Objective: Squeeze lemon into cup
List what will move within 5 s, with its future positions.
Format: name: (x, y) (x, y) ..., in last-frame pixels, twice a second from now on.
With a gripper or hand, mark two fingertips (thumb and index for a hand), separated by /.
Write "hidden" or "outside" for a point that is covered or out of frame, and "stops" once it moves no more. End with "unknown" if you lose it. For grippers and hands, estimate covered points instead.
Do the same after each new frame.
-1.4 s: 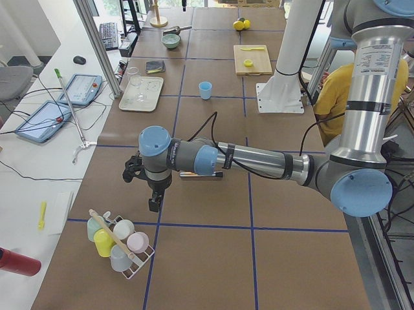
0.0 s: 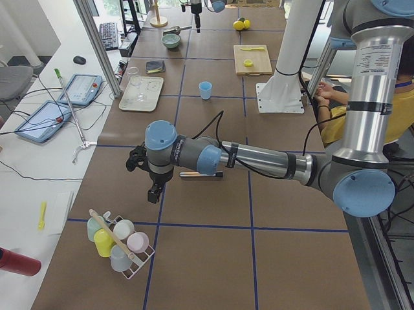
robot's left gripper: (156, 200)/(167, 180) (157, 190)/(170, 172) (166, 190)/(178, 172) (169, 186)/(181, 168) (170, 185)/(182, 167) (169, 183)/(182, 166) (169, 181)/(181, 163) stops
robot's right gripper: (199, 34)/(198, 30) (221, 46)/(220, 41) (243, 55)/(240, 49) (249, 64)/(247, 57) (248, 66)/(246, 58) (249, 67)/(247, 59) (249, 68)/(247, 61) (248, 68)/(247, 62) (248, 66)/(247, 62) (247, 65)/(246, 61) (243, 62)/(242, 59)

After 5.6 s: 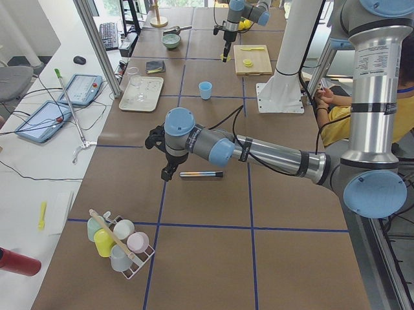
yellow lemon slice: (225, 58) (211, 69) (205, 76) (206, 80) hidden hidden hidden hidden hidden hidden hidden
robot's left gripper: (169, 178)/(182, 161) (169, 178)/(182, 161) (169, 178)/(182, 161) (169, 178)/(181, 160) (168, 177)/(181, 160) (169, 179)/(181, 161) (170, 178)/(181, 160) (174, 176)/(181, 158) (178, 179)/(182, 163) (181, 183)/(185, 168) (184, 181)/(187, 171)
robot's right gripper: (224, 64)/(225, 62) (206, 75)/(209, 72) (201, 83)/(204, 80) (203, 86)/(206, 83) (204, 87)/(207, 83) (203, 87)/(207, 82) (203, 86)/(207, 80) (202, 72)/(206, 67) (200, 63)/(203, 57) stops

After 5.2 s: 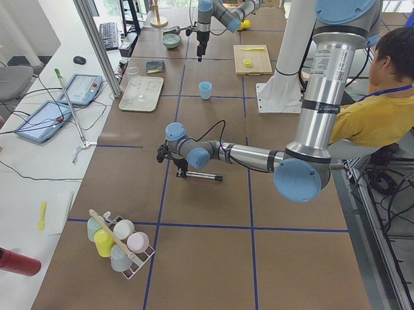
steel muddler with black tip: (201, 176) (199, 142) (197, 111) (198, 86) (197, 72) (196, 67) (197, 70) (200, 73) (202, 78) (203, 79) (200, 76)
robot's left gripper: (184, 177)/(186, 172) (180, 151)/(181, 146) (186, 102)/(189, 99) (187, 71)/(191, 68) (188, 53)/(192, 51) (189, 53)/(193, 51) (190, 57)/(194, 55) (193, 59)/(197, 57) (195, 65)/(199, 63) stops
robot's right gripper: (200, 63)/(203, 57) (200, 62)/(203, 57) (196, 56)/(200, 51) (191, 47)/(195, 42) (189, 44)/(194, 39) stops

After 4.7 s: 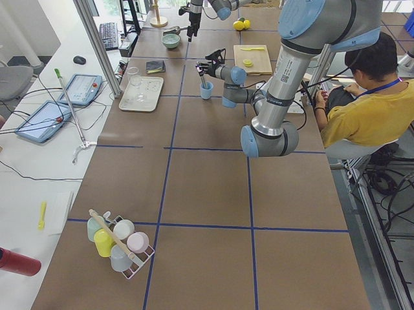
steel muddler with black tip: (203, 80) (197, 73) (191, 66) (184, 64) (172, 97) (172, 119) (185, 145) (193, 165) (193, 169) stops
robot's left gripper: (196, 67)/(200, 65) (196, 65)/(200, 63) (190, 48)/(194, 46) (176, 49)/(180, 47) (160, 81)/(164, 79) (158, 111)/(161, 107) (176, 149)/(178, 144) (175, 168)/(176, 163) (176, 169)/(178, 165) (176, 173)/(178, 169) (173, 174)/(175, 170)

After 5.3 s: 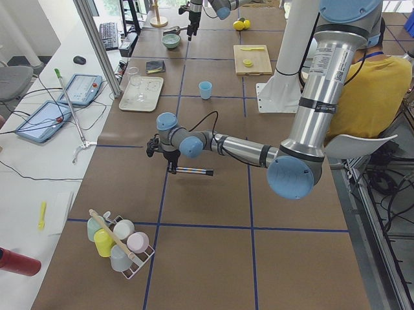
hand on the right: outside outside (351, 80)/(345, 83) outside outside outside outside (330, 93)/(323, 103) stops
robot's left gripper: (174, 174)/(175, 169) (175, 175)/(176, 170) (176, 177)/(177, 172) (174, 174)/(177, 160) (173, 155)/(178, 140) (163, 162)/(172, 146) (158, 189)/(169, 170) (160, 206)/(170, 187) (159, 212)/(170, 193) (166, 204)/(175, 185) (167, 206)/(175, 186)
robot's right gripper: (190, 42)/(195, 37) (190, 42)/(195, 37) (191, 42)/(196, 37) (191, 41)/(195, 36) (192, 33)/(195, 28) (193, 18)/(195, 11) (196, 12)/(196, 6) (198, 14)/(198, 8) stops

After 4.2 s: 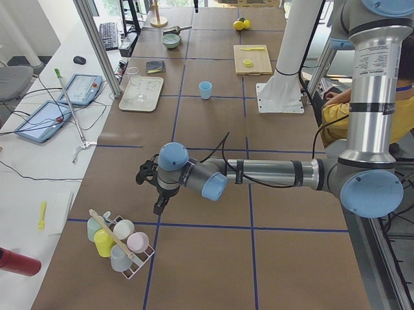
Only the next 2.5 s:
robot's left gripper: (160, 211)/(171, 191) (167, 204)/(176, 185) (168, 207)/(176, 187) (166, 207)/(175, 187) (168, 216)/(177, 195) (166, 217)/(174, 195)

